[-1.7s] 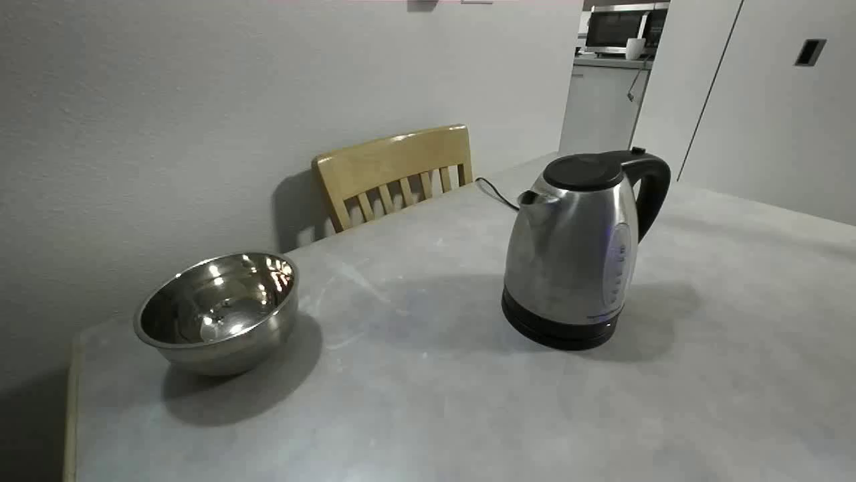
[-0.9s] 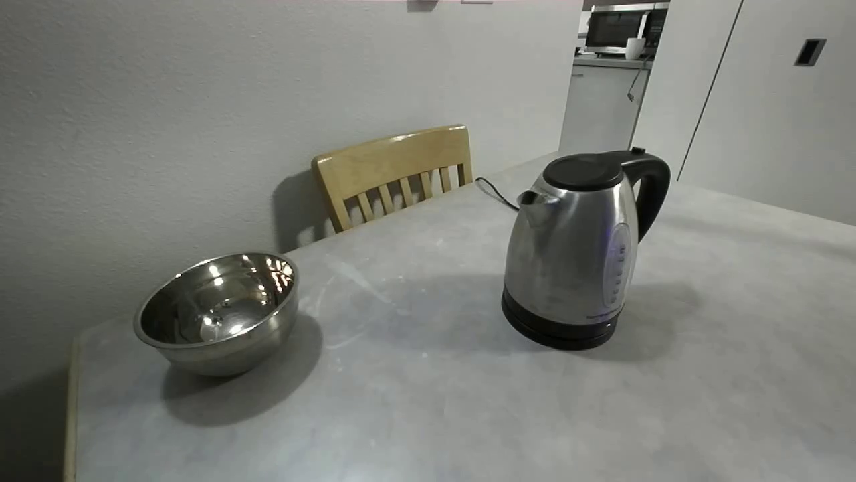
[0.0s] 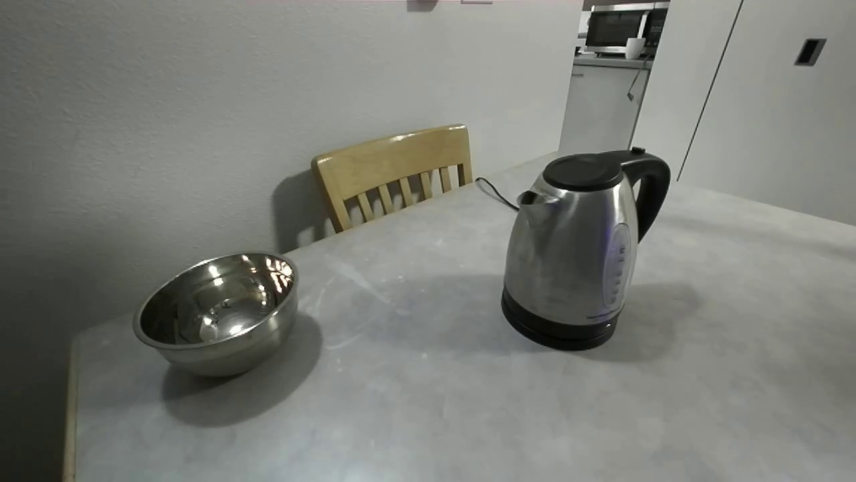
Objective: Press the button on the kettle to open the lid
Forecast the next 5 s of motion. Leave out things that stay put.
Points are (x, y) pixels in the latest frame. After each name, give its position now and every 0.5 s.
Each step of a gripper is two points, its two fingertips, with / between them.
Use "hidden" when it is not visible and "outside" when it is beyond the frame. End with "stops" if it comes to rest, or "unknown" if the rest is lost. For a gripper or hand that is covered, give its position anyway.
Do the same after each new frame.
gripper: outside (678, 39)/(615, 18) (676, 60)/(613, 40) (655, 86)/(627, 79) (647, 94)/(646, 94) (644, 110)/(644, 110) (636, 125)/(635, 125) (632, 134)/(631, 134) (632, 132)/(631, 132) (640, 143)/(640, 143) (632, 144)/(632, 144)

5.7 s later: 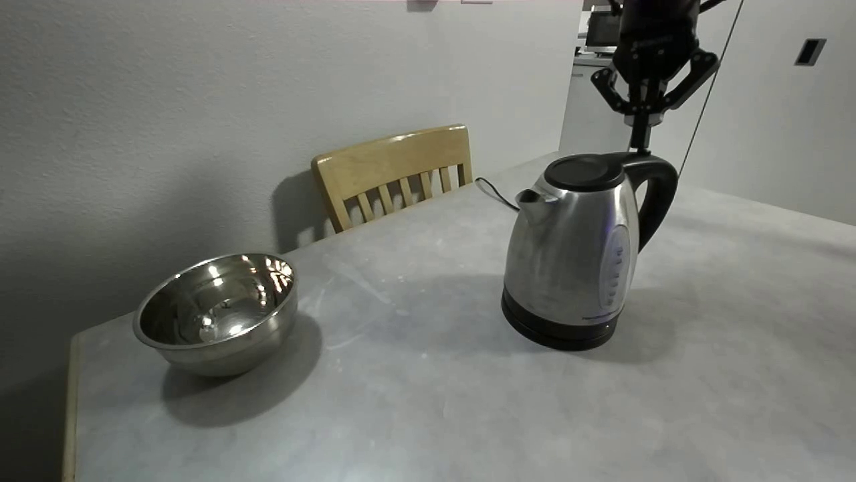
gripper: (639, 148)/(638, 148) (636, 148)/(636, 148) (634, 149)/(633, 149) (637, 146)/(636, 146) (647, 143)/(646, 143) (646, 150)/(645, 150) (626, 151)/(625, 151) (610, 154)/(609, 154) (600, 161)/(599, 161) (612, 146)/(612, 146) (644, 154)/(643, 154)

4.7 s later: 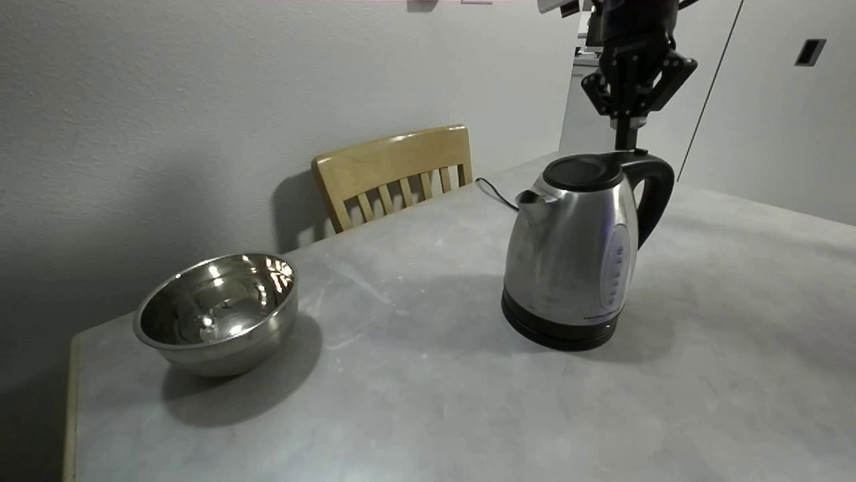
black kettle lid: (582, 171) (587, 170) (585, 171) (582, 171) (587, 159) (595, 145) (607, 133) stops
gripper: (624, 150)/(624, 150) (648, 154)/(647, 154) (655, 149)/(654, 149) (658, 153)/(657, 153) (656, 153)/(655, 153) (644, 155)/(643, 155) (636, 152)/(635, 152) (626, 135)/(626, 135) (636, 112)/(636, 112) (645, 113)/(619, 113) (649, 102)/(583, 98)

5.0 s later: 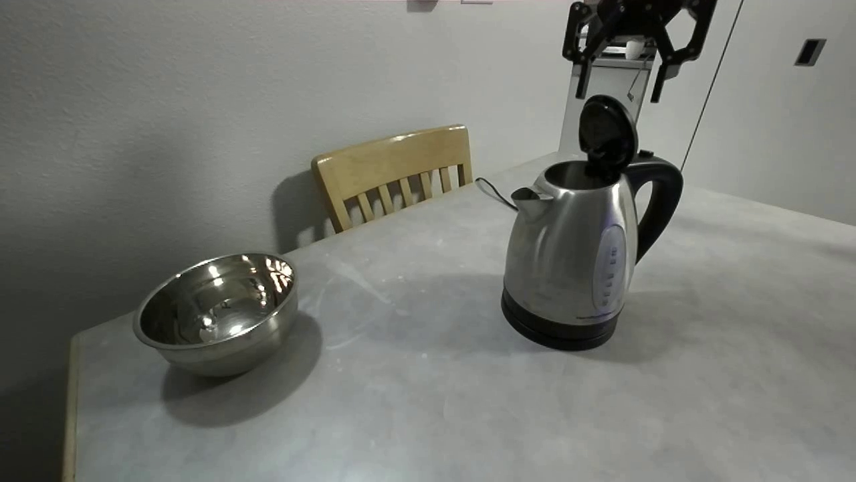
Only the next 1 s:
gripper: (649, 102)/(583, 98) (646, 65)/(566, 57) (645, 48)/(563, 39)

